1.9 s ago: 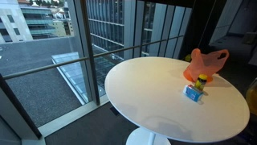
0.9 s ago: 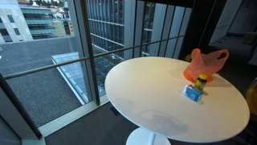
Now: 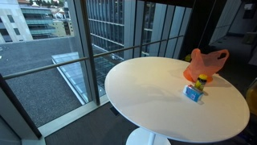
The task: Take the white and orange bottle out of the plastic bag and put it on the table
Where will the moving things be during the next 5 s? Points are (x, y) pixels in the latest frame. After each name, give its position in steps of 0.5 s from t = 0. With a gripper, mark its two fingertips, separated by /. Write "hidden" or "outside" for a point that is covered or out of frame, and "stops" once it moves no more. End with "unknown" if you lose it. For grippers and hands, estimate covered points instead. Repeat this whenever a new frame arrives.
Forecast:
gripper: outside/(249, 19) (253, 18)/(230, 19) (239, 25)/(219, 26) (232, 37)/(214, 39) (229, 41)/(212, 43) (229, 41)/(211, 43) (220, 46)/(204, 48) (215, 51)/(200, 51) (215, 53)/(201, 53) (217, 57)/(202, 57) (215, 62)/(201, 63)

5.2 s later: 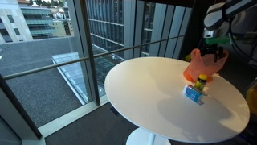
gripper: (215, 62)/(201, 63) (215, 63)/(201, 64) (216, 64)/(204, 66) (215, 63)/(206, 66) (214, 64)/(205, 67) (211, 65)/(204, 68) (211, 67)/(206, 70) (210, 67)/(205, 71) (209, 67)/(205, 71) (210, 68)/(203, 71) (209, 71)/(198, 71)

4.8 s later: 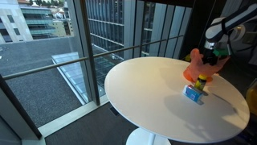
gripper: (209, 70)/(199, 71) (210, 70)/(197, 70) (210, 71)/(197, 70) (212, 71)/(199, 70) (212, 72)/(198, 69) (212, 72)/(198, 68) (211, 71)/(198, 67) (211, 71)/(198, 67) (212, 72)/(199, 68) (213, 73)/(200, 69) (211, 75)/(198, 71)

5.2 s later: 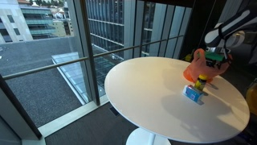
white and orange bottle: hidden hidden hidden hidden (209, 67) (211, 64) (215, 64) (221, 63) (222, 64) (220, 66) (217, 69)
gripper: (211, 75)/(198, 71) (210, 75)/(198, 71) (207, 76)/(199, 73) (207, 75)/(199, 72) (209, 72)/(201, 69) (214, 69)/(205, 67) (219, 68)/(209, 65) (224, 66)/(214, 64) (226, 66)/(215, 64) (223, 69)/(213, 67) (221, 70)/(210, 69)

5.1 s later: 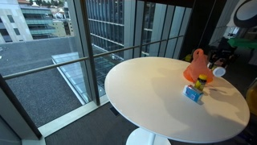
white and orange bottle: (217, 69) (216, 72) (214, 75) (211, 76) (200, 81) (189, 87) (184, 93) (183, 94) (181, 95) stops
gripper: (221, 70)/(210, 69) (219, 72)/(211, 71) (217, 75)/(210, 74) (216, 76)/(208, 76) (203, 79)/(197, 80) (191, 86)/(185, 88) (186, 92)/(180, 94) (187, 92)/(179, 96) (193, 84)/(184, 87) (203, 67)/(194, 68) (213, 50)/(203, 51)

